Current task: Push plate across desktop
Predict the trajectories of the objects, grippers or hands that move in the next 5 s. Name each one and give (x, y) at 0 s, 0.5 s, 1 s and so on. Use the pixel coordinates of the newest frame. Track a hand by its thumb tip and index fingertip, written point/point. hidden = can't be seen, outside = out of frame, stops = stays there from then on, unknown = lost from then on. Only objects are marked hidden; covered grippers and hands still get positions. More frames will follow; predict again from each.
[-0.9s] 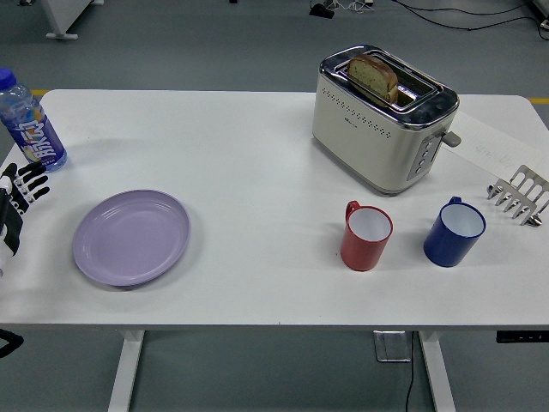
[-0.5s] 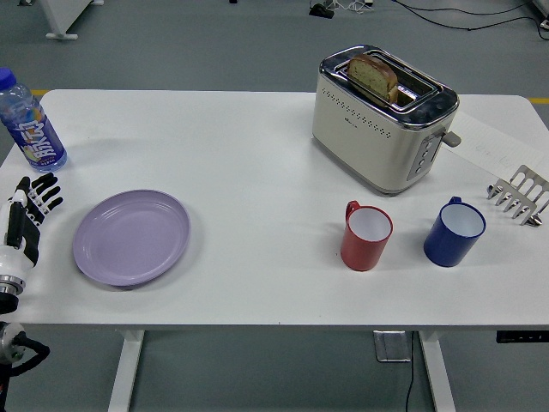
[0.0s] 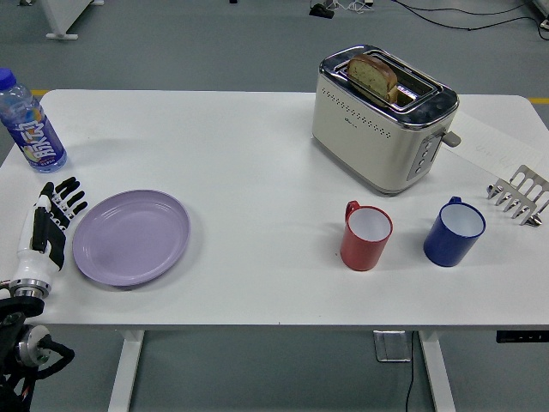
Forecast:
purple plate: (131, 238) (133, 237) (148, 236) (163, 236) (176, 237) (190, 238) (203, 241) (215, 245) (227, 247) (242, 249) (251, 253)
black and white robot hand: (50, 183)/(74, 179) (62, 185)/(85, 180) (76, 184)/(99, 178) (91, 184)/(113, 178) (106, 186)/(127, 180) (121, 187)/(141, 180) (136, 189)/(155, 181) (150, 192)/(169, 184) (164, 192)/(184, 183) (180, 193)/(201, 185) (190, 196)/(212, 189)

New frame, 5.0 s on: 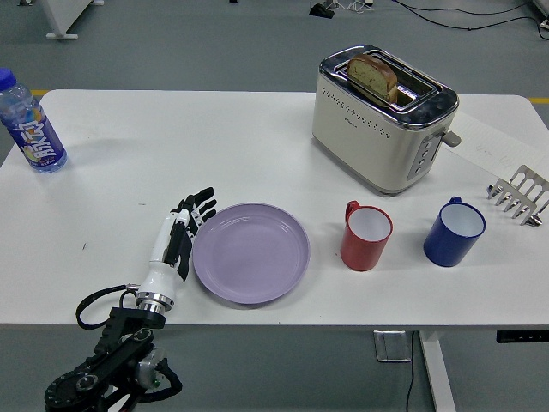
purple plate: (251, 253) (262, 254) (266, 255) stops
black and white robot hand: (190, 196)/(212, 189) (202, 197)/(224, 191) (209, 197)/(231, 190) (207, 192)/(229, 185) (164, 160)/(187, 153) (121, 140)/(149, 138) (63, 131)/(92, 131) (35, 141)/(64, 139) (30, 144)/(59, 143) (31, 148)/(60, 147) (28, 150)/(57, 148)

